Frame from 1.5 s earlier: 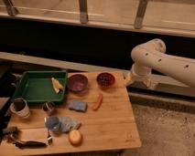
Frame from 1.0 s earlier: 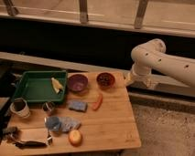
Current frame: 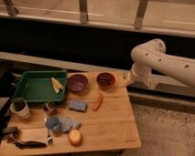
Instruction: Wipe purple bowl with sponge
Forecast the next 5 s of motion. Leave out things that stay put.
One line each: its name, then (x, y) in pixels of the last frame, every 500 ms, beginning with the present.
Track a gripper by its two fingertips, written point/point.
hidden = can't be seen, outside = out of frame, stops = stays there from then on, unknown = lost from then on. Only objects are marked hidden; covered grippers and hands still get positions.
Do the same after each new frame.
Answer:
robot's right gripper: (127, 84)/(148, 84) (127, 84)/(148, 84) (127, 85)/(148, 84) (116, 89)/(136, 82) (110, 92)/(130, 83) (107, 91)/(126, 82) (90, 85)/(106, 74) (88, 85)/(105, 74) (86, 87)/(102, 78) (82, 91)/(97, 84) (80, 92)/(95, 84)

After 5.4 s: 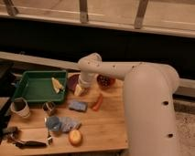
blue sponge: (78, 106) (78, 106) (78, 106) (78, 106) (78, 106) (80, 105) (83, 103) (86, 101) (89, 92) (91, 87) (87, 84)
robot's right gripper: (78, 95)/(92, 87) (76, 99)/(89, 90) (76, 99)/(89, 90) (75, 101)/(88, 93) (74, 104)/(86, 95) (76, 105)/(84, 98) (80, 102)/(81, 101) (81, 98)/(82, 98) (88, 88)/(89, 87) (88, 82)/(89, 81) (87, 79)/(88, 79)

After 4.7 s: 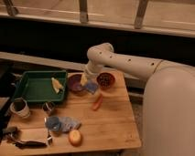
blue sponge: (91, 87) (84, 82) (78, 78) (73, 75) (75, 79) (77, 80) (78, 80) (76, 80) (78, 81) (79, 80) (77, 80)
robot's right gripper: (88, 82)/(89, 81) (83, 77)/(84, 76) (71, 70)/(71, 69) (70, 70)/(71, 70) (72, 74)/(73, 73) (75, 75)/(76, 74) (77, 74)/(78, 74) (73, 75)/(73, 74) (76, 77)/(77, 76) (78, 74)/(79, 74) (74, 75)/(74, 75)

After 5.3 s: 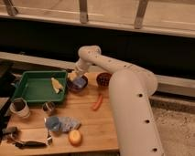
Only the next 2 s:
blue sponge: (79, 82) (77, 83) (76, 83) (75, 81) (74, 80)
robot's right gripper: (77, 77)/(78, 77) (77, 74)/(78, 74) (73, 78)/(74, 77) (77, 76)/(78, 76) (72, 75)/(72, 74)

